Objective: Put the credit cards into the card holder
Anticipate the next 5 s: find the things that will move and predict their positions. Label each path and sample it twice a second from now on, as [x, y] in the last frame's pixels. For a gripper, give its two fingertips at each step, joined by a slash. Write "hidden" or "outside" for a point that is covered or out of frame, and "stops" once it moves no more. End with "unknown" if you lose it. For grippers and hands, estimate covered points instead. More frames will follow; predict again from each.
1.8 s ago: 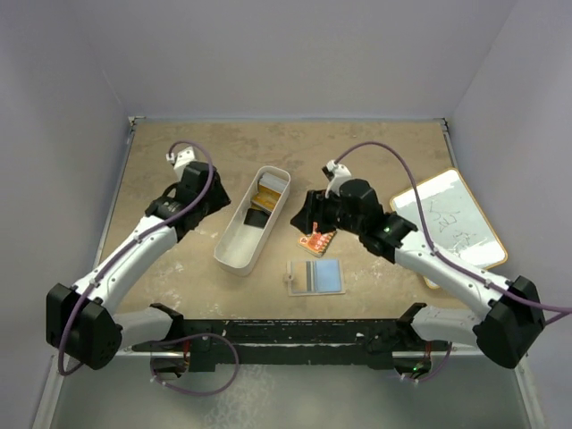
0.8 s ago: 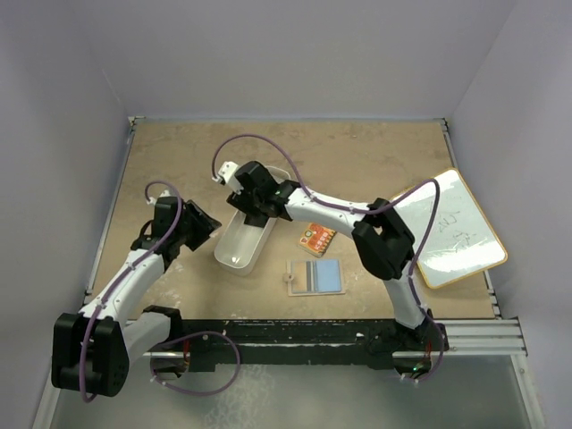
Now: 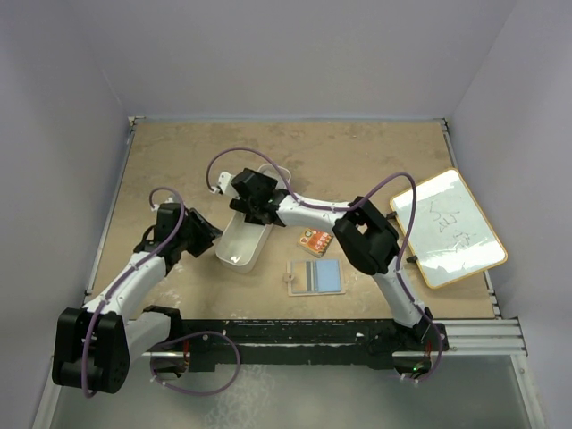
gold card with black stripe: hidden hidden hidden hidden [265, 194] [265, 192] [265, 190] [271, 189] [301, 237] [320, 250] [333, 262]
robot's left gripper: [213, 242]/[222, 232] [214, 244]/[222, 235] [216, 240]/[223, 232] [218, 242]/[225, 234] [218, 242]/[225, 234] [218, 242]/[225, 234] [214, 243]/[222, 234] [207, 223]/[216, 216] [226, 222]/[234, 218] [246, 233]/[252, 231] [282, 254]/[283, 254]
robot's right gripper: [259, 199]/[267, 180] [260, 191]/[265, 179] [269, 185]/[275, 175] [269, 183]/[274, 176] [270, 182]/[273, 178] [269, 178]/[271, 176] [267, 171]/[267, 171] [279, 185]/[279, 185] [301, 230]/[301, 230] [323, 247]/[323, 247] [337, 249]/[337, 249]

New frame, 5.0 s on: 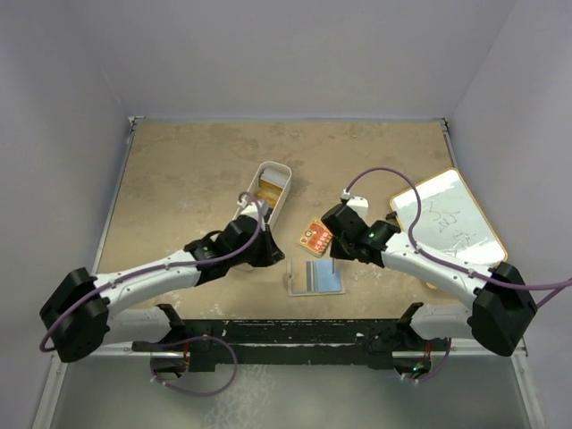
gold card with black stripe: [333, 262] [336, 265] [333, 269] [321, 272] [317, 277] [317, 278] [317, 279] [315, 280] [315, 282] [315, 280] [315, 277]
robot's left gripper: [282, 255]/[284, 255] [301, 262]/[302, 262] [293, 265]/[295, 265] [285, 266]/[286, 266] [281, 268]/[282, 268] [279, 270]/[280, 270] [279, 268]/[281, 268] [279, 271]/[280, 271] [283, 269]/[285, 269] stops
robot's right gripper: [337, 249]/[337, 249] [339, 254]/[339, 254] [336, 258]/[336, 258] [321, 265]/[321, 265] [319, 270]/[319, 270] [319, 271]/[319, 271] [320, 273]/[321, 273] [317, 274]/[319, 274] [317, 275]/[318, 275] [318, 273]/[319, 273] [319, 270]/[320, 271]

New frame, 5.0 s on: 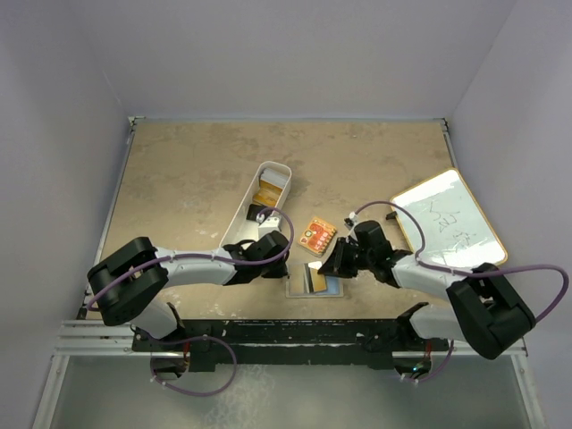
gold card with black stripe: [316, 277] [315, 278] [314, 278] [312, 278] [307, 278] [305, 277] [302, 279] [300, 278] stops
robot's right gripper: [319, 270]/[320, 271] [318, 270]/[324, 272] [318, 274]/[327, 276] [312, 275]/[320, 277] [310, 273]/[313, 274] [309, 273]/[313, 274] [307, 278]/[308, 278] [302, 274]/[306, 275] [305, 271]/[309, 271] [303, 276]/[305, 276] [300, 275]/[301, 275]

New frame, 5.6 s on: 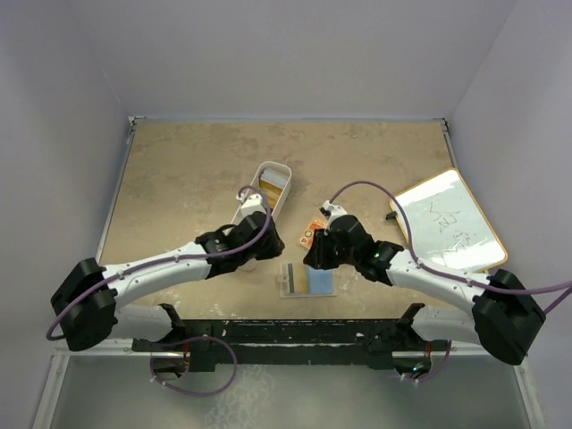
gold credit card: [270, 189] hidden hidden hidden hidden hidden hidden [267, 187] [273, 200] [280, 236] [274, 222]
robot's left gripper: [276, 245]/[282, 244] [223, 226]/[232, 222] [215, 236]/[223, 232] [220, 238]/[227, 234] [221, 240]/[227, 236] [221, 241]/[227, 238] [222, 242]/[228, 238] [219, 236]/[229, 230] [225, 216]/[237, 209] [253, 217]/[259, 211] [263, 220]/[264, 215]
robot's right gripper: [304, 260]/[309, 259] [277, 200]/[289, 193] [258, 186]/[270, 173] [267, 187]/[276, 173] [271, 185]/[277, 175] [270, 181]/[272, 177] [269, 175]/[270, 174] [270, 175]/[270, 175] [280, 197]/[280, 197] [284, 232]/[284, 232] [280, 219]/[280, 219]

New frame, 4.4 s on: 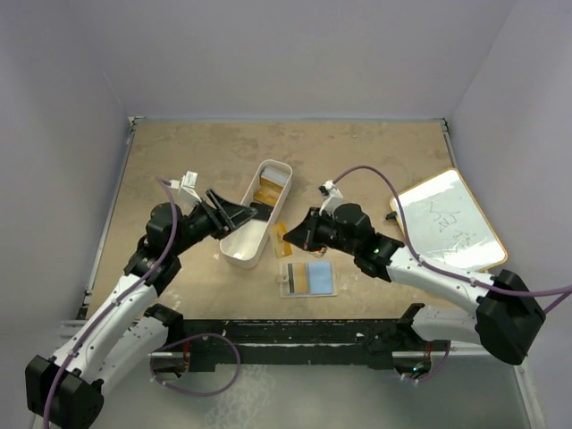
gold credit card: [282, 240] [275, 222] [269, 223] [270, 229] [283, 240] [287, 245] [295, 266] [305, 266] [309, 262] [304, 266] [299, 270]
robot's left gripper: [249, 216]/[256, 210] [261, 220]/[263, 213] [264, 219]/[264, 218] [269, 223]/[269, 222] [283, 234]/[283, 233] [288, 240]/[288, 239] [294, 260]/[295, 260] [305, 262]/[305, 261] [310, 257]/[311, 256] [313, 270]/[314, 269] [295, 265]/[296, 265]
robot's right gripper: [284, 235]/[284, 235] [282, 218]/[282, 218] [275, 221]/[275, 221] [275, 227]/[276, 228] [292, 241]/[298, 242] [315, 256]/[326, 256] [324, 267]/[335, 266] [327, 272]/[336, 272] stops

